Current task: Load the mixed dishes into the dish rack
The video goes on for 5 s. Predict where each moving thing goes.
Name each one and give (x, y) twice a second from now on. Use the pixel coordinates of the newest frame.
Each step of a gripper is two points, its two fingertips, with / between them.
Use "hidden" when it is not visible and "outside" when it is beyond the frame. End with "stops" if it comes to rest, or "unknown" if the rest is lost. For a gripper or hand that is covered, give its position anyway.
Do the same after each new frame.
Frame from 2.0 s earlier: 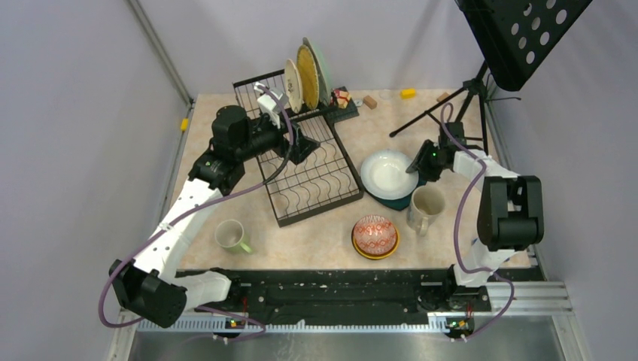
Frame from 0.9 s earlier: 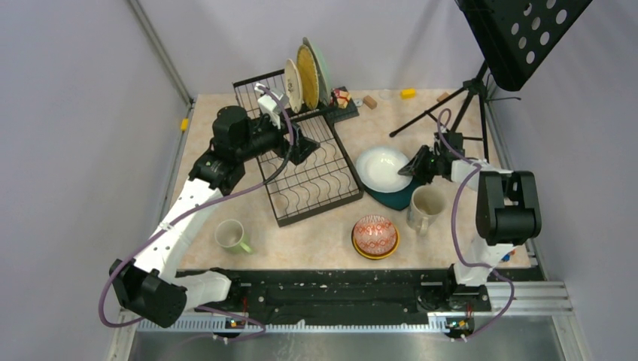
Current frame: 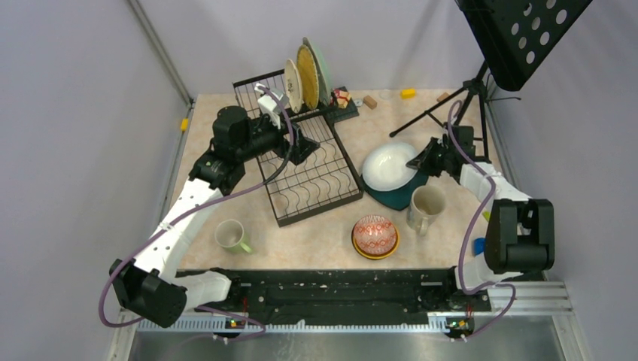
white round plate: (391, 167) (402, 150) (406, 142) (401, 131) (378, 126) (338, 113) (289, 91) (280, 84) (276, 78) (276, 81) (278, 86)
robot's left gripper: (298, 128)/(319, 143) (295, 130)/(318, 145) (292, 128)/(315, 141) (273, 122)/(301, 133) (220, 125)/(253, 119) (204, 140)/(232, 126) (218, 135)/(244, 123) (223, 134)/(247, 123) (228, 135)/(252, 124) stops
robot's right gripper: (409, 165)/(410, 165) (421, 150)/(421, 150) (425, 143)/(425, 143) (419, 129)/(420, 129) (400, 128)/(401, 128) (361, 105)/(362, 105) (306, 80)/(307, 80) (291, 77)/(292, 76) (285, 71)/(286, 71) (286, 77)/(287, 77) (285, 84)/(286, 84)

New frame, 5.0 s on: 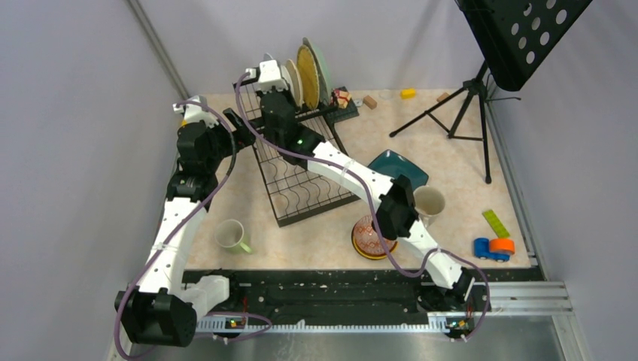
robot's right gripper: (285, 84)/(285, 84) (284, 85)/(285, 85) (274, 81)/(285, 79) (271, 74)/(283, 72) (273, 67)/(286, 65) (306, 71)/(320, 68) (391, 112)/(402, 113) (419, 157)/(430, 161) (425, 176)/(437, 186) (418, 180)/(429, 190) (410, 179)/(419, 190)

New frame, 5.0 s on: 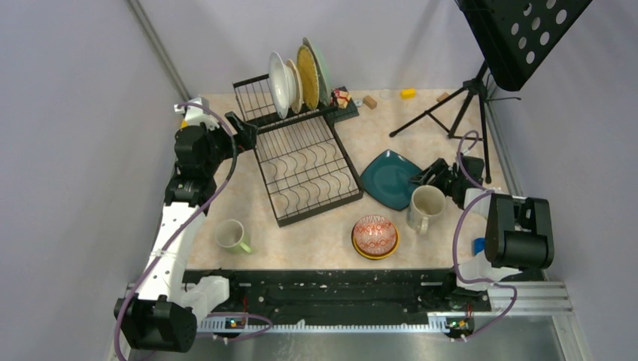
teal square plate: (393, 179) (390, 177) (389, 173) (393, 170) (397, 165) (398, 158) (396, 149) (390, 149) (383, 148) stops
robot's left gripper: (230, 136)/(255, 127) (230, 135)/(255, 127) (235, 134)/(260, 129) (275, 129)/(298, 140) (326, 142)/(344, 158) (348, 143)/(366, 157) (348, 135)/(367, 149) (351, 135)/(369, 146) (357, 136)/(368, 144) (366, 137)/(366, 137) (365, 137)/(366, 137)
robot's right gripper: (410, 180)/(419, 190) (410, 181)/(414, 188) (412, 182)/(412, 182) (417, 175)/(417, 176) (420, 170)/(420, 171) (422, 164)/(422, 164) (422, 153)/(422, 153) (417, 152)/(417, 152) stops

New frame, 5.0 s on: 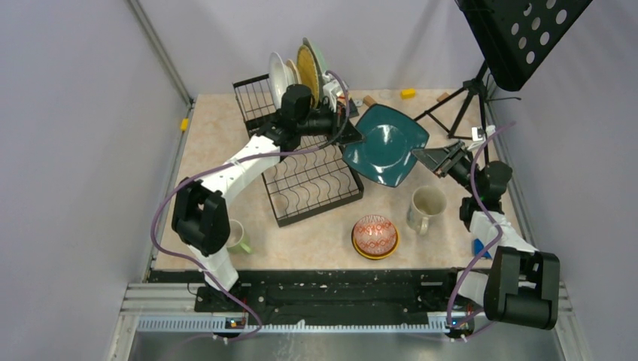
teal square plate: (385, 146) (384, 146) (381, 148) (378, 152) (375, 157) (376, 161) (377, 164) (378, 162) stops
robot's left gripper: (365, 137)/(366, 137) (364, 137)/(364, 137) (361, 137)/(361, 137) (359, 141)/(359, 141) (356, 143)/(356, 143) (351, 134)/(355, 138) (343, 122)/(352, 132) (315, 113)/(333, 126) (211, 107)/(244, 100) (202, 153)/(221, 131) (232, 175)/(244, 153)
robot's right gripper: (413, 150)/(414, 151) (407, 150)/(408, 151) (400, 147)/(402, 148) (393, 144)/(394, 144) (390, 149)/(391, 149) (389, 153)/(390, 153) (391, 158)/(393, 158) (393, 157)/(394, 157) stops

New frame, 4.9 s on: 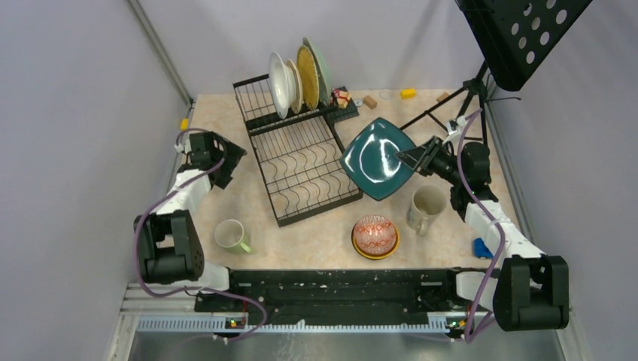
white round plate: (279, 86) (279, 86) (297, 85) (298, 85) (298, 85) hidden hidden hidden (298, 85) stops
teal square plate: (380, 159) (381, 152) (381, 145) (355, 124) (328, 113) (299, 93) (285, 83) (282, 85) (280, 88) stops
black wire dish rack: (299, 149) (299, 149) (316, 151) stops
small cream plate: (293, 86) (293, 86) (310, 84) (312, 84) (312, 84) hidden hidden hidden hidden (312, 84) hidden
yellow plate: (308, 77) (308, 77) (323, 74) (325, 75) (325, 75) hidden hidden hidden (325, 75) stops
pale green plate: (317, 72) (317, 72) (331, 69) (332, 69) (332, 69) hidden hidden hidden (332, 69) stops
robot's left gripper: (232, 176)/(244, 153) (248, 177)/(257, 156) (269, 182)/(280, 163) (267, 181)/(280, 162) (259, 171)/(272, 154) (255, 170)/(270, 153) stops
robot's right gripper: (395, 153)/(397, 154) (397, 147)/(398, 147) (397, 139)/(399, 140) (370, 114)/(372, 113) (336, 107)/(339, 105) (305, 76)/(309, 74) (287, 75)/(291, 73) (289, 75)/(293, 73) (284, 84)/(287, 83) (280, 85)/(286, 83) (275, 74)/(288, 68)

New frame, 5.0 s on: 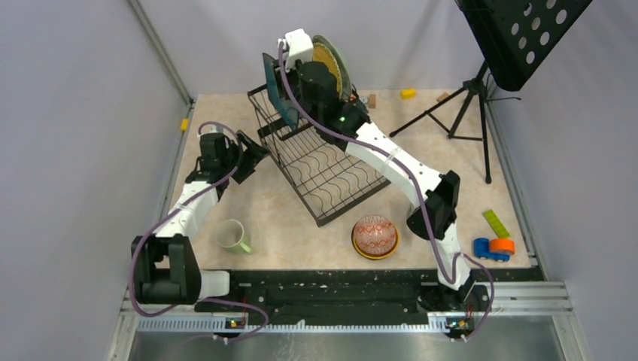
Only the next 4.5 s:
robot's left gripper: (255, 168)/(269, 152) (254, 173)/(269, 157) (258, 178)/(273, 165) (271, 186)/(286, 175) (272, 187)/(287, 175) (265, 181)/(281, 170) (260, 177)/(278, 167) (268, 170)/(287, 166) (278, 163)/(296, 162) (279, 160)/(297, 159)
robot's right gripper: (275, 73)/(289, 68) (277, 72)/(293, 66) (315, 89)/(332, 83) (387, 113)/(401, 117) (379, 150)/(391, 156) (374, 158)/(385, 163) (365, 161)/(378, 166) (416, 131)/(434, 138) (439, 175)/(458, 184) (432, 192)/(449, 200)

